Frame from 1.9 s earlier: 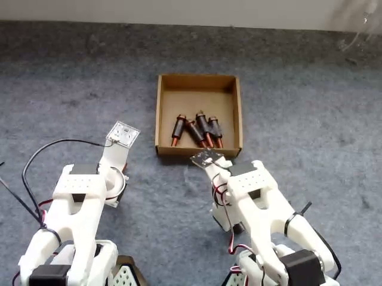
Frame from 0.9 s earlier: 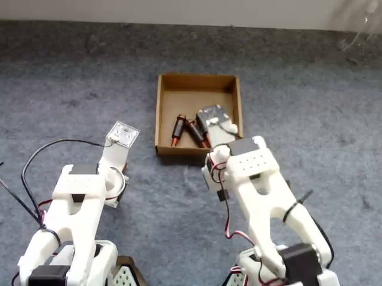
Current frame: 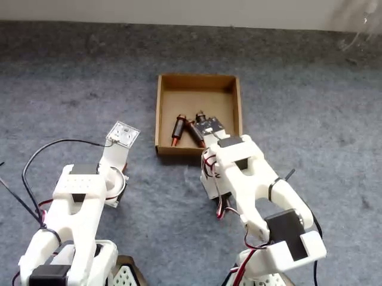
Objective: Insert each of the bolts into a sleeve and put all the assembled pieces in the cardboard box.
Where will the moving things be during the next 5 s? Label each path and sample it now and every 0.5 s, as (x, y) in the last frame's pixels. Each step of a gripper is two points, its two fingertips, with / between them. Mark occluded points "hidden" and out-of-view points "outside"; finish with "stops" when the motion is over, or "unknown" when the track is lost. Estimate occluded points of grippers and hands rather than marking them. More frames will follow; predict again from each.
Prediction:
red bolt: (122, 178) hidden (153, 154) (152, 153) (151, 157) (152, 161) hidden hidden hidden hidden hidden
left gripper: (116, 179)/(126, 182) (118, 175)/(128, 178) (136, 165)/(145, 170) (142, 161)/(152, 167) (142, 163)/(152, 169) (145, 165)/(154, 171) (145, 164)/(155, 169) (144, 162)/(154, 166) (143, 159)/(153, 163) stops
right gripper: (226, 181)/(215, 185) (226, 142)/(214, 143) (197, 131)/(186, 127) (180, 129)/(169, 124) (175, 138)/(164, 132) (175, 144)/(164, 138) (172, 144)/(162, 139) (168, 144)/(157, 139) (163, 143)/(153, 138) (162, 145)/(151, 141) (162, 149)/(151, 145)

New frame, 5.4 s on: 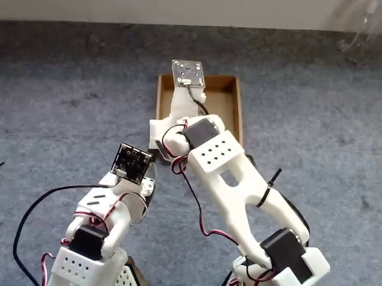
red bolt: hidden hidden (141, 153) (141, 154) (141, 155) (141, 155) (135, 157) hidden (173, 125) (172, 127) (170, 130)
black sleeve: (152, 155) (155, 157) (149, 156) (144, 156) (144, 158) (144, 158) (136, 161) hidden (171, 129) (171, 131) (170, 134)
left gripper: (143, 159)/(153, 163) (140, 159)/(156, 162) (134, 157)/(156, 160) (119, 153)/(141, 154) (105, 148)/(125, 146) (124, 145)/(142, 141) (126, 146)/(138, 144) (139, 124)/(149, 125) (161, 112)/(171, 115) (156, 111)/(168, 115) (132, 108)/(150, 111)
right gripper: (162, 153)/(150, 148) (165, 156)/(153, 153) (167, 160)/(155, 156) (190, 164)/(178, 162) (226, 174)/(213, 176) (249, 201)/(238, 205) (249, 203)/(238, 206) (249, 202)/(237, 205) (253, 203)/(241, 205) (258, 200)/(247, 203) (262, 194)/(251, 197)

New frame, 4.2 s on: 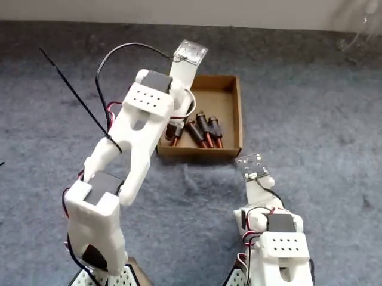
red bolt: (173, 125) (171, 128) (169, 132) stops
left gripper: (170, 113)/(180, 117) (147, 110)/(161, 113) (123, 107)/(142, 109) (93, 141)/(113, 140) (66, 173)/(83, 168) (70, 185)/(82, 181) (82, 192)/(91, 190) stops
right gripper: (255, 204)/(244, 206) (260, 198)/(248, 200) (264, 192)/(253, 194) (261, 194)/(251, 197) (262, 198)/(252, 200) (266, 198)/(255, 201) stops

